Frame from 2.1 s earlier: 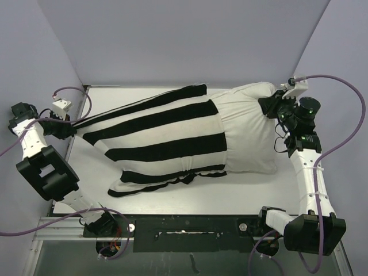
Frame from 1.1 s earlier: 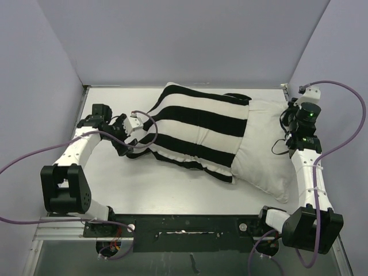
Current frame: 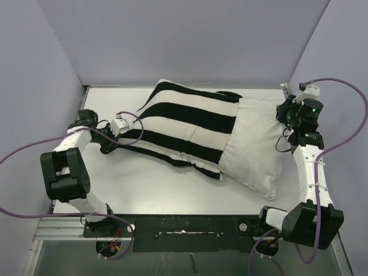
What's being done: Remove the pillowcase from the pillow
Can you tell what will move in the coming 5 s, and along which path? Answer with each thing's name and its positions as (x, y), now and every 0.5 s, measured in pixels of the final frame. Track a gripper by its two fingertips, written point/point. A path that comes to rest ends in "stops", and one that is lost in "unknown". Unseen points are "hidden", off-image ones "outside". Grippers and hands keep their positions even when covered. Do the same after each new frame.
white pillow: (210, 136) (205, 135) (205, 126) (204, 110) (203, 111) (204, 113) (203, 115) (205, 119) (203, 124) (201, 128) (206, 133)
black and white striped pillowcase: (182, 128) (175, 130) (176, 127) (180, 121) (177, 124) (174, 126) (172, 127) (169, 130) (167, 134) (166, 138) (174, 136)
robot's left gripper: (118, 145)/(119, 145) (102, 150)/(102, 151) (90, 142)/(99, 156) (103, 109)/(113, 125) (126, 140)/(132, 155) (118, 134)/(126, 148) (127, 141)/(129, 147) (121, 143)/(121, 143) (101, 143)/(102, 144) (98, 145)/(98, 145) (88, 126)/(100, 136)
robot's right gripper: (280, 107)/(281, 108) (268, 104)/(270, 105) (266, 89)/(267, 89) (254, 39)/(255, 38) (243, 69)/(244, 67) (245, 73)/(246, 71) (242, 76)/(243, 73) (248, 87)/(250, 85) (252, 89)/(254, 87) (261, 88)/(262, 88) (273, 99)/(275, 99)

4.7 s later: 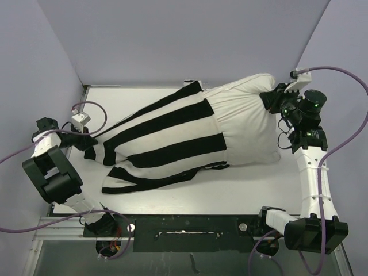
white pillow: (200, 130) (210, 136) (209, 137) (206, 140) (207, 140) (208, 141) (202, 137) (198, 131) (194, 129) stops
black and white striped pillowcase: (165, 140) (182, 132) (184, 130) (180, 132) (178, 131) (176, 130) (171, 128) (166, 126) (162, 126) stops
robot's left gripper: (96, 142)/(96, 142) (117, 120)/(126, 137) (129, 136)/(136, 153) (129, 135)/(136, 150) (133, 141)/(133, 142) (124, 136)/(124, 136) (123, 137)/(124, 138) (110, 141)/(111, 141) (94, 136)/(95, 136) (101, 133)/(101, 134) (101, 134)/(102, 134)
robot's right gripper: (264, 93)/(265, 93) (276, 108)/(278, 109) (270, 111)/(283, 113) (260, 118)/(282, 122) (264, 133)/(289, 136) (247, 159)/(268, 161) (234, 155)/(246, 156) (249, 141)/(250, 141) (251, 137)/(252, 137) (247, 141)/(266, 146) (228, 157)/(241, 159)

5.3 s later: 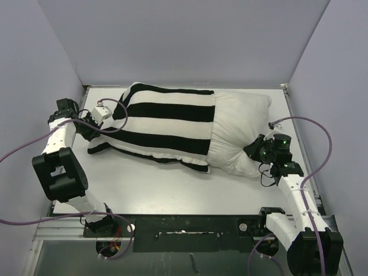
white pillow: (194, 128) (208, 127) (223, 125) (211, 121) (198, 116) (184, 112) (189, 115) (194, 117) (196, 120) (196, 124) (197, 129)
black and white striped pillowcase: (160, 126) (176, 127) (193, 129) (179, 124) (164, 118) (149, 113) (152, 114) (155, 112) (155, 118) (154, 126) (155, 131)
robot's left gripper: (99, 135)/(100, 135) (96, 136)/(97, 136) (49, 120)/(50, 121) (148, 118)/(148, 135) (189, 135)/(178, 149) (192, 135)/(183, 145) (181, 136)/(181, 137) (172, 142)/(172, 143) (150, 154)/(145, 166) (171, 103)/(174, 121) (182, 100)/(188, 111)
robot's right gripper: (245, 149)/(246, 150) (257, 140)/(258, 141) (285, 127)/(286, 128) (252, 119)/(253, 119) (233, 101)/(234, 101) (230, 105)/(232, 105) (236, 109)/(237, 109) (257, 118)/(258, 118) (253, 123)/(255, 123) (244, 130)/(254, 132) (255, 125)/(275, 130)

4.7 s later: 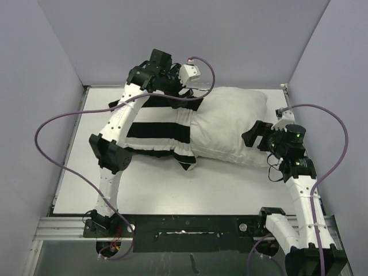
white pillow: (197, 125) (197, 132) (197, 136) (191, 131) (185, 122) (180, 126) (177, 131) (179, 136) (185, 138) (181, 131) (180, 133)
black and white striped pillowcase: (155, 128) (154, 134) (154, 137) (147, 142) (141, 140) (137, 145) (134, 148) (134, 146) (138, 146) (135, 146) (133, 149)
robot's left gripper: (180, 89)/(187, 105) (180, 118)/(182, 124) (178, 133)/(179, 137) (171, 133)/(174, 144) (153, 91)/(163, 101) (160, 97)/(171, 104) (159, 107)/(166, 112) (149, 109)/(150, 110) (130, 106)/(143, 114) (154, 96)/(166, 105) (160, 112)/(161, 112)
robot's right gripper: (242, 135)/(260, 137) (265, 108)/(284, 116) (248, 104)/(262, 113) (233, 94)/(234, 94) (221, 79)/(222, 79) (210, 89)/(211, 88) (212, 96)/(213, 95) (224, 106)/(226, 105) (233, 107)/(234, 106) (220, 96)/(221, 95) (218, 100)/(219, 99)

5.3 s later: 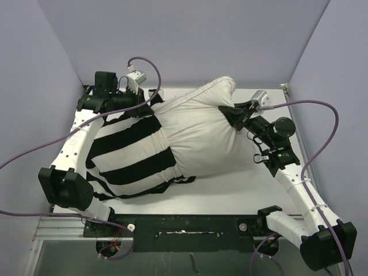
white pillow: (178, 135) (187, 136) (196, 138) (203, 140) (201, 140) (198, 140) (197, 140) (200, 135) (197, 133) (196, 125) (199, 120)
black and white striped pillowcase: (131, 152) (138, 152) (145, 152) (150, 153) (150, 147) (148, 143) (147, 143) (155, 129) (152, 127) (148, 130) (150, 130)
robot's left gripper: (152, 112)/(153, 112) (140, 115)/(140, 115) (112, 111)/(128, 119) (140, 122)/(147, 141) (180, 153)/(169, 176) (186, 179)/(169, 189) (191, 177)/(176, 184) (174, 166)/(167, 172) (164, 149)/(158, 170) (105, 102)/(118, 112) (110, 121)/(116, 136)
robot's right gripper: (221, 105)/(222, 104) (227, 110)/(228, 109) (250, 106)/(251, 105) (250, 107)/(251, 107) (252, 111)/(253, 111) (249, 108)/(250, 109) (248, 109)/(249, 109) (256, 109)/(257, 109) (252, 105)/(254, 105) (244, 90)/(245, 89) (248, 84)/(249, 83)

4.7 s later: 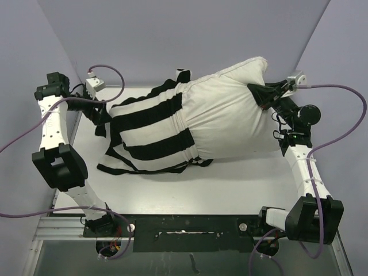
white pillow: (199, 120) (199, 120) (198, 120) (198, 120) (201, 122) (204, 131) (209, 134) (221, 136) (221, 137) (217, 137) (202, 132)
black and white striped pillowcase: (149, 129) (150, 131) (149, 131) (149, 131) (152, 133) (155, 141) (159, 143) (176, 137) (177, 137) (174, 136) (158, 129)
robot's left gripper: (104, 107)/(114, 119) (110, 124)/(116, 139) (111, 124)/(119, 135) (110, 135)/(110, 135) (103, 137)/(103, 137) (97, 132)/(98, 132) (92, 126)/(95, 129) (127, 135)/(132, 152) (137, 151)/(142, 168) (139, 158)/(140, 159) (110, 148)/(111, 148)
robot's right gripper: (248, 84)/(249, 83) (247, 85)/(248, 83) (246, 87)/(246, 85) (246, 86)/(247, 85) (255, 85)/(257, 84) (268, 98)/(269, 98) (274, 101)/(276, 101) (285, 106)/(286, 106) (281, 110)/(283, 110) (279, 111)/(280, 111) (263, 107)/(271, 109)

